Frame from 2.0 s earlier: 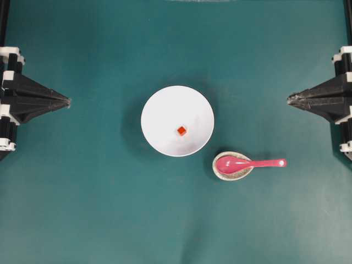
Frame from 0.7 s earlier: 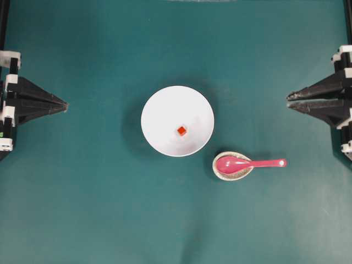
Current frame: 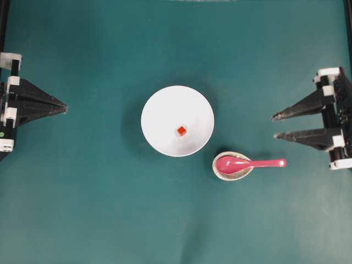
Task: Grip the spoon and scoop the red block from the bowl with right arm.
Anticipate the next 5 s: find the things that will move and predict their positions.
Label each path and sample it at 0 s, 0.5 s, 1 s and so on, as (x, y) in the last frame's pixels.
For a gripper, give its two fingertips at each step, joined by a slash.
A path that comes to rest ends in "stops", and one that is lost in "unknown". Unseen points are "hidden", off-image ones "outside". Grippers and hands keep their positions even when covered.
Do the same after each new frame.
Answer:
robot's right gripper: (283, 145)/(276, 109) (286, 153)/(279, 119) (282, 164)/(274, 133) (279, 170)/(273, 141) (276, 170)/(272, 142) (274, 174)/(270, 147) (269, 178)/(266, 151) (270, 176)/(267, 149) (270, 179)/(267, 152) (268, 177)/(265, 150) (266, 175)/(264, 151)

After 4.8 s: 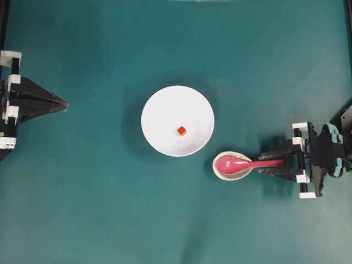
pink spoon: (249, 164) (249, 164) (249, 165) (249, 163) (248, 153) (242, 138) (231, 123) (223, 120) (212, 121) (203, 118) (204, 118)
robot's right gripper: (266, 176)/(264, 150) (265, 172)/(264, 153) (265, 172)/(264, 153) (268, 172)/(266, 153) (267, 163)/(265, 143) (262, 148)/(261, 127) (252, 129)/(252, 107) (244, 123)/(244, 102) (231, 119)/(231, 99) (214, 117)/(215, 97) (212, 113)/(215, 94)

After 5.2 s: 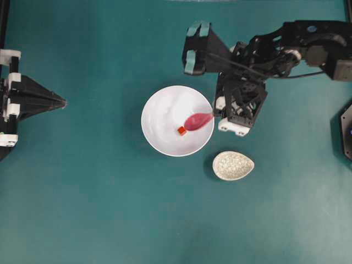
pink spoon: (205, 119) (206, 126) (202, 125) (192, 123) (181, 120) (174, 118) (172, 117) (171, 116) stops
small red block: (181, 131) (181, 131) (180, 129) (170, 124) (161, 120) (155, 117) (154, 116) (153, 116) (151, 116) stops
robot's right gripper: (212, 117)/(215, 98) (210, 126)/(213, 107) (206, 125)/(208, 106) (197, 123)/(199, 105) (186, 121)/(188, 102) (178, 119)/(181, 100) (177, 118)/(179, 99) (174, 117)/(177, 98) stops

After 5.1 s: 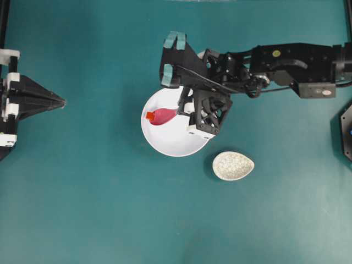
pink spoon: (172, 114) (174, 117) (175, 120) (179, 117) (183, 116) (187, 117) (195, 121) (197, 121) (200, 120) (203, 112) (205, 105)
small red block: (150, 116) (151, 118) (151, 122) (153, 118) (156, 117) (161, 117) (170, 120) (172, 120) (174, 120) (174, 112) (175, 104)
robot's right gripper: (177, 116)/(179, 96) (179, 119)/(181, 99) (180, 123)/(182, 104) (182, 122)/(185, 102) (189, 124)/(192, 104) (197, 124)/(199, 103) (212, 130)/(213, 110) (213, 130)/(215, 111) (213, 130)/(215, 109) (217, 122)/(219, 100) (223, 112)/(224, 89)

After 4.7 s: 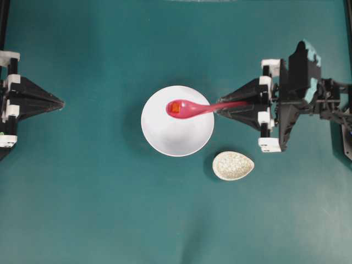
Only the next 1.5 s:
robot's right gripper: (221, 118)/(222, 96) (222, 112)/(224, 89) stops

